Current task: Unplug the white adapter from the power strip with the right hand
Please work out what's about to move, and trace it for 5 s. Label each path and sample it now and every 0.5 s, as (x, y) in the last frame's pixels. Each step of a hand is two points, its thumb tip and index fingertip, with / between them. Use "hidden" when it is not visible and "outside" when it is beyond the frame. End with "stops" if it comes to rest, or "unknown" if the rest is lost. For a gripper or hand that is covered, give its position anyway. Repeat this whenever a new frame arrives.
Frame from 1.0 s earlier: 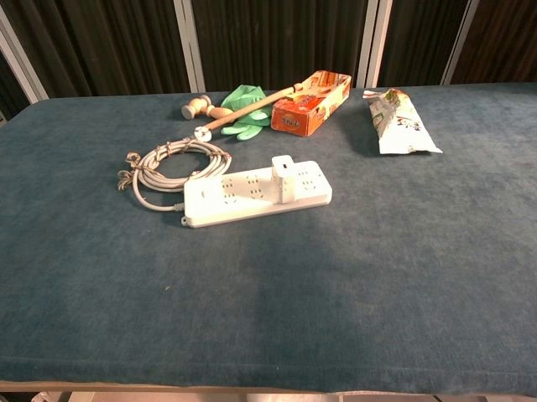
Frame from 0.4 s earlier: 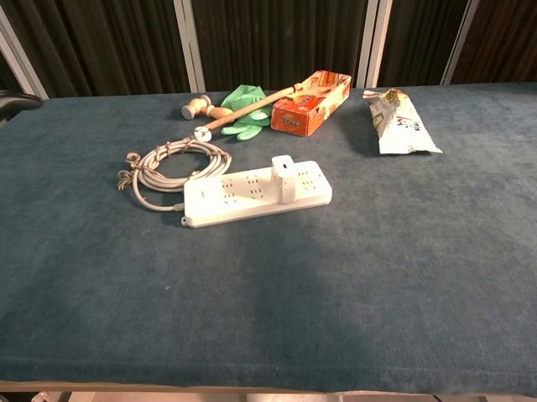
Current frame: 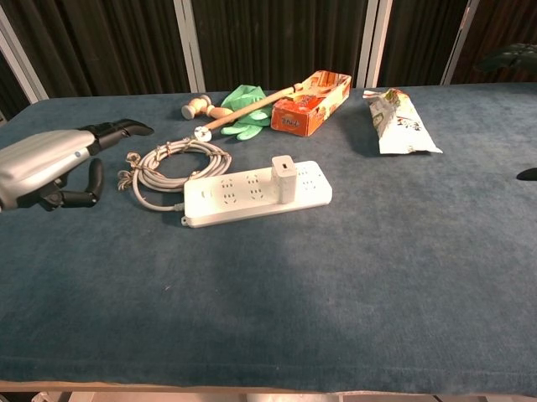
white adapter: (284, 179) (284, 179) (284, 179) (285, 179) (286, 178) (285, 178) (284, 176) (284, 173) (290, 173) (295, 161) (373, 150)
left robot hand: (96, 160)/(154, 131) (164, 192)/(208, 173) (187, 215)/(231, 192) (196, 219)/(237, 194) (197, 221)/(239, 197) (196, 224)/(238, 200) (198, 224)/(240, 198) (199, 225)/(241, 197) (208, 227)/(250, 201) (210, 224)/(252, 200) (198, 193)/(248, 159)
right robot hand: (517, 177)/(476, 68) (452, 181)/(410, 92) (403, 184)/(365, 104) (345, 191)/(311, 119) (308, 203)/(278, 141) (291, 204)/(270, 161) (286, 201)/(270, 164) (287, 197)/(271, 161) (292, 197)/(278, 161) (297, 186)/(282, 148) (380, 176)/(354, 136)

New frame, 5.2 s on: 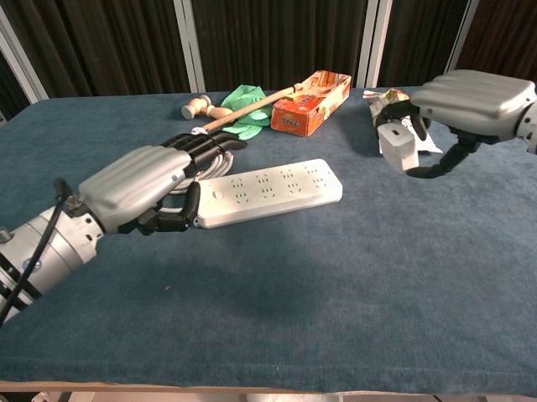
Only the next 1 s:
white adapter: (399, 147) (441, 213) (427, 223)
left robot hand: (195, 183)/(247, 145) (124, 166)/(166, 118) outside
right robot hand: (407, 173)/(378, 132) (461, 235)/(415, 199) (535, 163)/(501, 111)

